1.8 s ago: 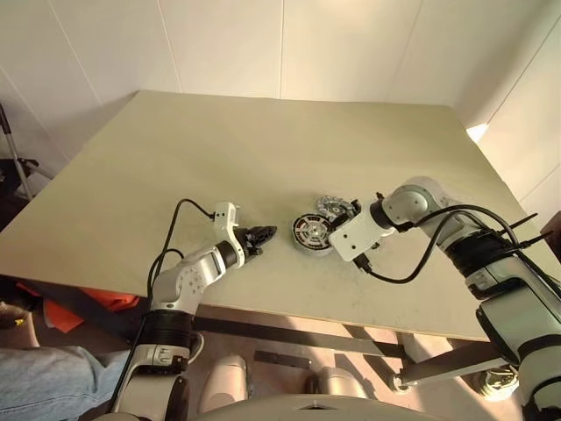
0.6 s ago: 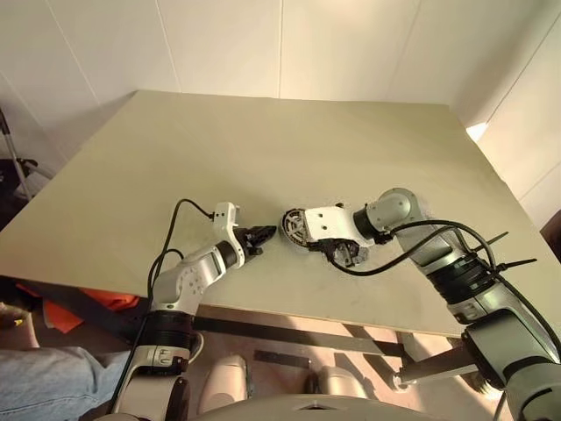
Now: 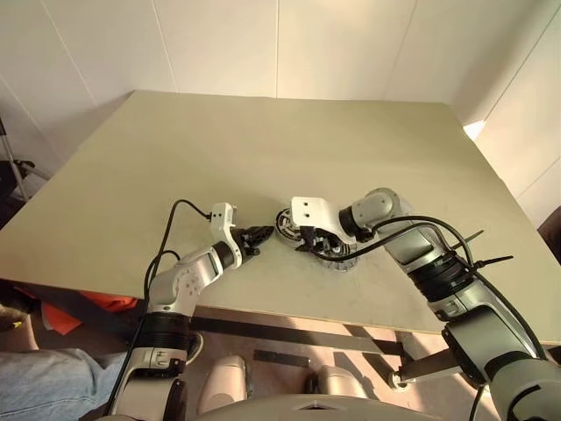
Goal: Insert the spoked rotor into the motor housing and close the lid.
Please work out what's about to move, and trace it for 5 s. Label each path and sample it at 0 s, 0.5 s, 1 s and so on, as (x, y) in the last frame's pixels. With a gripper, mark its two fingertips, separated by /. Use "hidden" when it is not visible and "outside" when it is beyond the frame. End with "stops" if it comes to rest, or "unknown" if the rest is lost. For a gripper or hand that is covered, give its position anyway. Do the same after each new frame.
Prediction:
grey motor lid: (337, 251) (341, 251) (343, 252) (343, 251) (341, 246) (344, 245) (348, 246) (348, 244) (349, 239) (349, 226) (351, 225)
round motor housing: (296, 229) (301, 228) (305, 228) (304, 228) (302, 226) (303, 226) (306, 227) stops
spoked rotor: (296, 225) (301, 224) (305, 224) (304, 224) (302, 222) (303, 222) (306, 223) stops
left gripper: (273, 227)/(271, 232) (279, 228)/(276, 233) (283, 229)/(280, 233) (283, 230)/(279, 234) (282, 231)/(278, 235) (282, 231)/(279, 236) stops
right gripper: (295, 249)/(299, 240) (326, 237)/(335, 227) (350, 253)/(355, 250) (353, 273)/(356, 271) (348, 268)/(352, 266) (349, 243)/(353, 242) (340, 253)/(344, 251) (328, 272)/(333, 270) (333, 266)/(337, 264) (335, 249)/(339, 248) (344, 241)/(348, 239)

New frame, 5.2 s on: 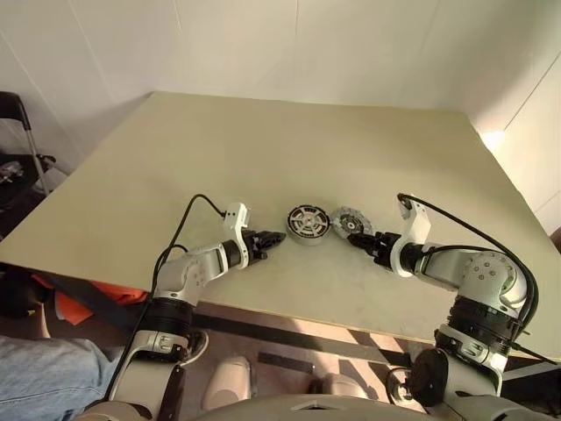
grey motor lid: (352, 225) (351, 224) (345, 210) (346, 210) (345, 202) (333, 198) (323, 195) (309, 200) (307, 203) stops
right gripper: (347, 238)/(352, 235) (356, 225)/(359, 223) (336, 206)/(342, 206) (335, 206)/(340, 205) (340, 203)/(345, 196) (329, 199)/(335, 192) (317, 195)/(324, 188) (309, 215)/(327, 198) (308, 189)/(331, 175) (288, 206)/(309, 192) (289, 204)/(309, 192)

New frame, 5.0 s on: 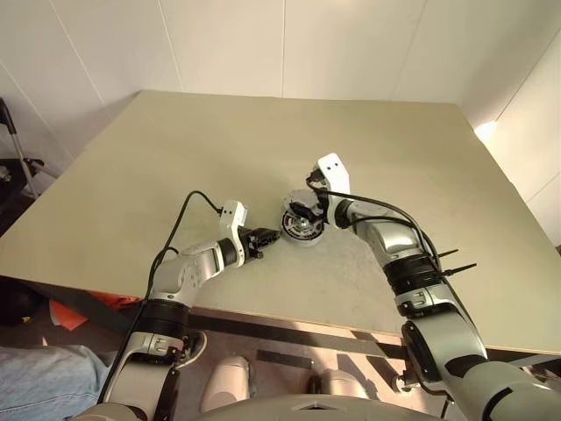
grey motor lid: (302, 203) (303, 204) (308, 210) (312, 220) (314, 228) (316, 235) stops
round motor housing: (303, 226) (304, 226) (307, 230) (310, 234) (313, 237) (316, 239) stops
right gripper: (289, 204)/(309, 192) (293, 204)/(311, 193) (298, 210)/(316, 199) (301, 222)/(318, 207) (304, 231)/(319, 213) (306, 240)/(319, 218) stops

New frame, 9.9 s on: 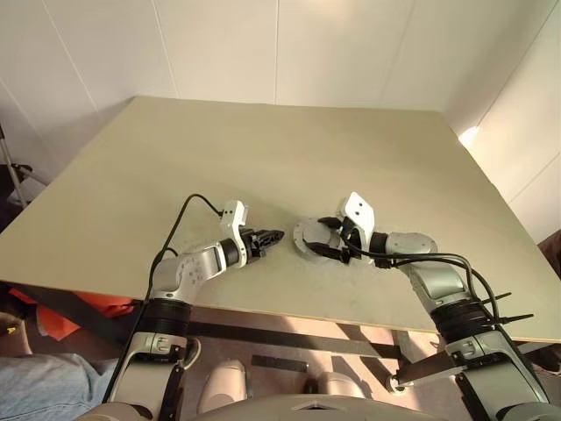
left gripper: (284, 232)/(281, 236) (287, 231)/(284, 235) (284, 232)/(280, 236) (287, 224)/(283, 229) (292, 214)/(289, 219) (296, 220)/(292, 224) (299, 225)/(295, 230) (300, 224)/(297, 228) (302, 222)/(298, 226) (296, 215)/(293, 220) (290, 206)/(287, 212)

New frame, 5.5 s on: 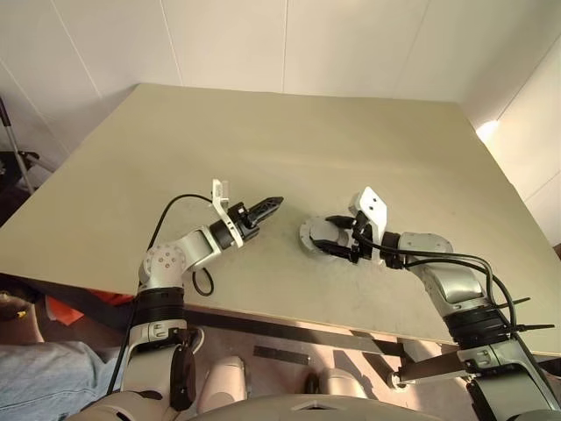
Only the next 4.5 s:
grey motor lid: (323, 235) (325, 235) (329, 234) (329, 234) (330, 233) (330, 234) (330, 234) (330, 236) (333, 237) (335, 239)
round motor housing: (323, 239) (325, 239) (328, 239) (329, 239) (330, 238) (330, 239) (330, 239) (330, 241) stops
left gripper: (283, 197)/(280, 203) (283, 199)/(280, 204) (281, 200)/(279, 205) (279, 203)/(276, 208) (278, 206)/(275, 210) (279, 207)/(276, 211) (290, 201)/(287, 207) (316, 226)/(312, 230) (318, 227)/(314, 231) (320, 227)/(316, 232)
right gripper: (312, 241)/(325, 218) (315, 241)/(328, 218) (318, 241)/(330, 218) (320, 242)/(332, 218) (321, 241)/(333, 216) (321, 241)/(333, 218) (320, 241)/(332, 218) (318, 243)/(331, 219) (338, 222)/(355, 205) (359, 201)/(380, 191)

